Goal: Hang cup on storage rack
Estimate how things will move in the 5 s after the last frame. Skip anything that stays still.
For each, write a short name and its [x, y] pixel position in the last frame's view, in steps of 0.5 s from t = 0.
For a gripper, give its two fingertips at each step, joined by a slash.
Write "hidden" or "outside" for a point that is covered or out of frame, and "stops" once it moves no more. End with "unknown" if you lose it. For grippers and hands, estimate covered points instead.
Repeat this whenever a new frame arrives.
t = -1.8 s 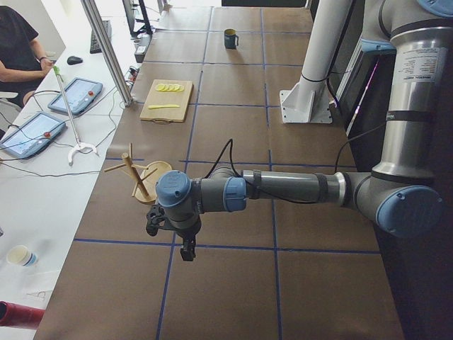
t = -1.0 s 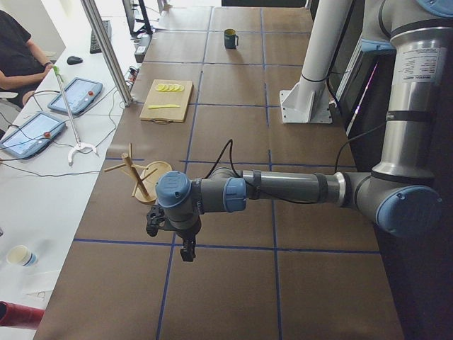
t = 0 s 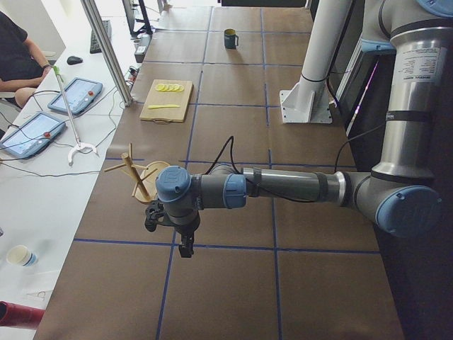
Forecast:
dark teal cup with yellow interior: [231, 39] [231, 39] [231, 39] [231, 39] [231, 39] [230, 38] [226, 38] [220, 39] [219, 54] [222, 78] [224, 95]
robot's left gripper: [191, 253]/[195, 226] [190, 251]/[194, 225] [189, 250]/[194, 224] [189, 250]/[194, 224] [189, 248]/[194, 222] stops
robot's right gripper: [219, 4]/outside [224, 12]/[226, 7] [228, 24]/[230, 19] [229, 32]/[231, 26] [228, 35]/[230, 29] [229, 35]/[229, 34] [229, 32]/[229, 32] [221, 29]/[221, 28] [220, 55]/[221, 55] [227, 77]/[227, 77] [228, 89]/[228, 88]

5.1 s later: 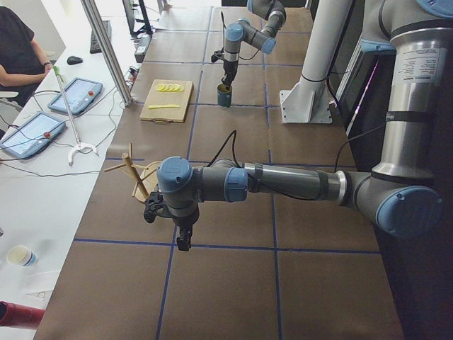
robot's left gripper: [188, 246]/[193, 220] [188, 246]/[194, 221] [187, 242]/[193, 217] [190, 203]/[198, 181] [210, 148]/[219, 130] [206, 128]/[218, 114] [211, 112]/[226, 102] [219, 109]/[233, 102] [224, 108]/[239, 102] stops
robot's right gripper: [228, 89]/[228, 89] [227, 91]/[229, 89] [223, 88]/[231, 81] [215, 71]/[224, 65] [212, 60]/[219, 55] [208, 50]/[214, 44] [204, 40]/[208, 34] [201, 34]/[204, 28] [199, 31]/[203, 25] stops

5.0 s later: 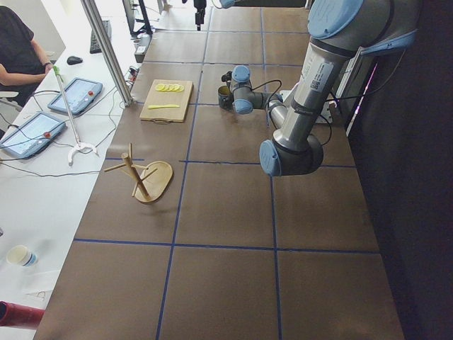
dark teal cup with yellow interior: [226, 97] [226, 97] [226, 97] [226, 97] [226, 97] [225, 96] [224, 94] [215, 91] [204, 87] [182, 88] [166, 92]
robot's left gripper: [227, 107]/[240, 102] [228, 107]/[241, 102] [227, 107]/[240, 103] [225, 108]/[237, 104] [225, 108]/[236, 103] [225, 108]/[236, 103] [228, 105]/[233, 102] [227, 101]/[230, 99] [212, 95]/[214, 93] [189, 95]/[191, 91] [176, 94]/[176, 89]
robot's right gripper: [199, 31]/[202, 25] [199, 31]/[202, 25] [199, 31]/[202, 25] [199, 31]/[202, 25] [199, 31]/[202, 25] [199, 31]/[202, 25] [199, 31]/[202, 25] [198, 30]/[202, 24] [196, 19]/[199, 14] [204, 7]/[205, 2] [216, 2]/outside

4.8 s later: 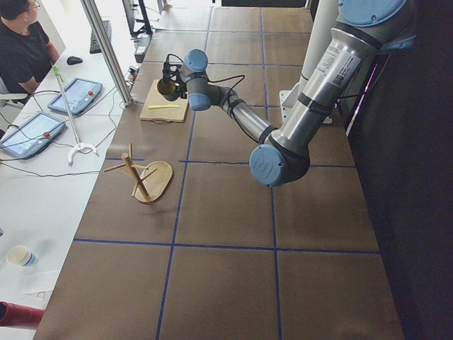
dark teal cup with yellow interior: [168, 89] [162, 97] [155, 105] [150, 113] [147, 117] [144, 122] [140, 125] [137, 125] [134, 126] stops
robot's left gripper: [181, 93]/[181, 89] [169, 96]/[168, 91] [165, 102]/[163, 98] [161, 107]/[159, 103] [157, 112]/[154, 109] [155, 116]/[152, 114] [150, 118]/[147, 116] [147, 119]/[144, 118] [145, 119]/[142, 117] [143, 120]/[140, 119] [142, 121]/[139, 120]

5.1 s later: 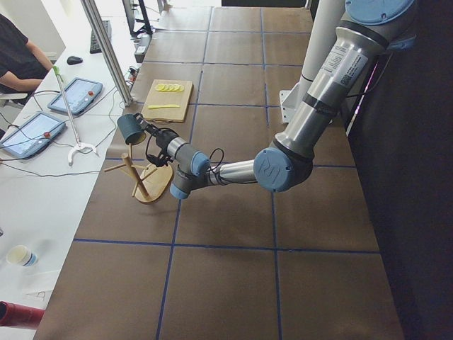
dark teal cup with yellow interior: [132, 129] [132, 130] [133, 132] [134, 136] [136, 138] [136, 138] [136, 139] [135, 141] [133, 143] [132, 144] [132, 146]
robot's left gripper: [142, 122]/[139, 120] [142, 122]/[139, 120] [143, 125]/[140, 123] [145, 130]/[142, 128] [147, 129]/[144, 128] [148, 129]/[145, 128] [146, 133]/[143, 132] [145, 133]/[142, 132] [145, 133]/[142, 131] [142, 136]/[139, 135] [142, 138]/[139, 137]

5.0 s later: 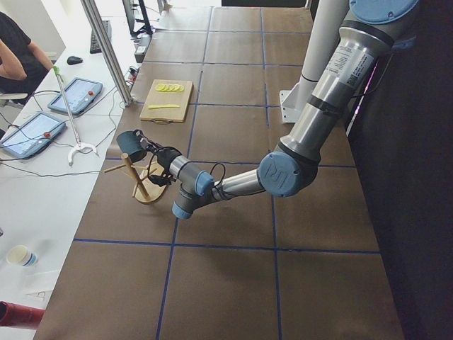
robot's left gripper: [142, 138]/[139, 137] [142, 140]/[139, 139] [142, 142]/[139, 141] [143, 144]/[138, 142] [145, 146]/[136, 142] [149, 144]/[135, 138] [164, 145]/[150, 139] [157, 135]/[141, 123] [146, 144]/[136, 119] [136, 177]/[135, 148] [137, 209]/[141, 183]

